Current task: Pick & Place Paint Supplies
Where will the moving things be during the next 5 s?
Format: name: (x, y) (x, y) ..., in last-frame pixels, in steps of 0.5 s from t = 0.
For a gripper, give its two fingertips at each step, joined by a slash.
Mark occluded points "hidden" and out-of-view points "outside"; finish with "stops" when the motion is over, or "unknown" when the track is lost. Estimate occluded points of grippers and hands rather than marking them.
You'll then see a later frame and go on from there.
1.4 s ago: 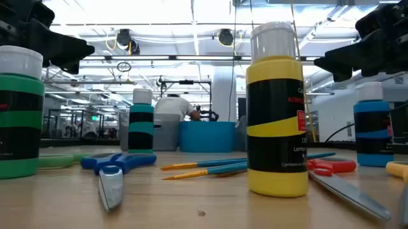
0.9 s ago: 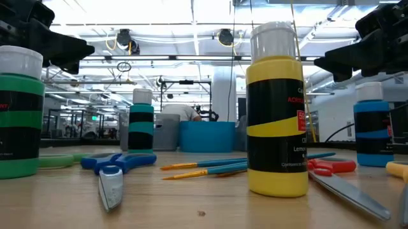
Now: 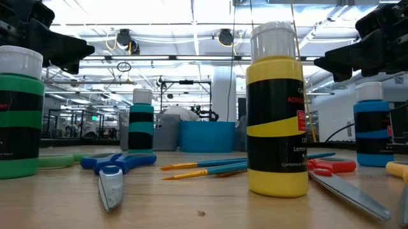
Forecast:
blue paint bottle: (372, 125) (372, 125) (372, 125) (372, 125) (372, 125) (372, 125) (372, 125) (372, 125) (372, 125) (370, 125) (326, 85)
robot's right gripper: (321, 71)/(312, 76) (321, 71)/(312, 76) (321, 71)/(312, 76) (321, 71)/(312, 76) (321, 71)/(312, 76) (320, 50)/(311, 61) (327, 7)/(312, 27) (372, 43)/(327, 66) (375, 109)/(336, 114) (366, 111)/(344, 114) (327, 85)/(317, 89)

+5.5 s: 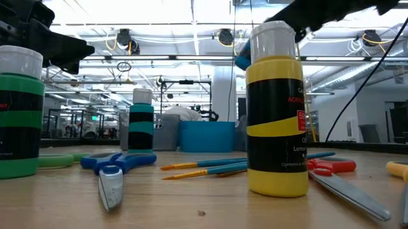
blue paint bottle: (249, 52) (231, 64) hidden hidden hidden hidden hidden hidden hidden hidden hidden
robot's right gripper: (260, 38)/(258, 42) (233, 59)/(235, 60) (248, 102)/(250, 103) (247, 120)/(250, 120) (253, 124)/(255, 124) (251, 123)/(254, 123) (252, 124)/(256, 124) (247, 120)/(252, 120) (240, 101)/(244, 100) (266, 116)/(261, 114) (261, 124)/(258, 123)

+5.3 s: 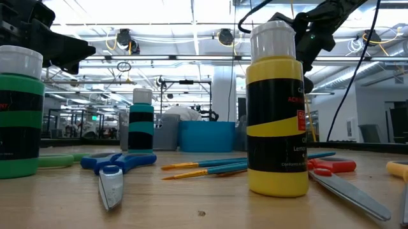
robot's right gripper: (259, 123)/(258, 123) (259, 123)/(257, 122) (258, 123)/(256, 121) (259, 138)/(257, 137) (252, 134)/(252, 134) (252, 134)/(252, 134) (249, 133)/(249, 132) (247, 130)/(244, 128) (241, 107)/(238, 104) (244, 78)/(237, 83) (279, 18)/(251, 46)

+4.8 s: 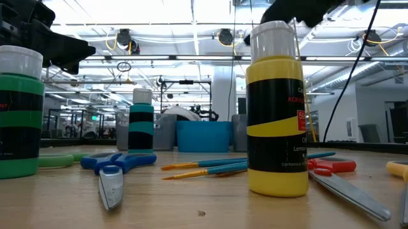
yellow paint bottle: (276, 111) (276, 111) (276, 111) (276, 111) (276, 111) (276, 111) (273, 100) (256, 50) (241, 19) (239, 70) (238, 111)
robot's right gripper: (261, 35)/(244, 56) (293, 14)/(251, 54) (295, 61)/(246, 90) (287, 74)/(254, 91) (283, 75)/(254, 88) (281, 73)/(244, 91) (272, 83)/(249, 91) (263, 13)/(247, 28) (239, 6)/(238, 13) (237, 69)/(240, 72) (230, 104)/(234, 105)

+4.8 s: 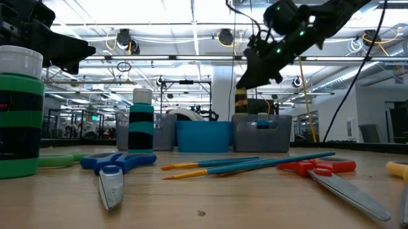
yellow paint bottle: (241, 101) (235, 125) (233, 128) (231, 131) stops
robot's right gripper: (235, 95)/(239, 96) (228, 116)/(232, 116) (225, 125)/(228, 125) (224, 126)/(230, 126) (223, 126)/(232, 126) (225, 103)/(234, 104) (239, 63)/(244, 68) (271, 41)/(270, 52) (297, 41)/(290, 54) (305, 40)/(297, 53) (315, 18)/(302, 34)

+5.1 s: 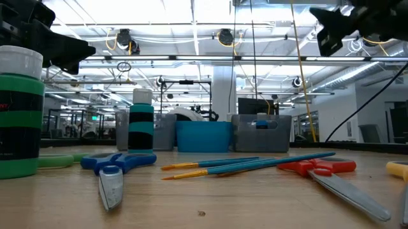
blue-handled scissors: (115, 174) (115, 174) (115, 174) (115, 174) (115, 174) (115, 174) (115, 174) (115, 174) (113, 175) (105, 178) (104, 178)
robot's left gripper: (95, 49)/(87, 44) (95, 49)/(87, 44) (95, 49)/(87, 44) (95, 37)/(88, 32) (83, 11)/(71, 2) outside (122, 47)/(111, 41) (123, 124)/(118, 119) (149, 159)/(145, 163) (160, 157)/(157, 162) (163, 148)/(164, 147)
robot's right gripper: (323, 4)/(307, 21) outside/(309, 13) outside/(314, 14) outside outside outside outside stops

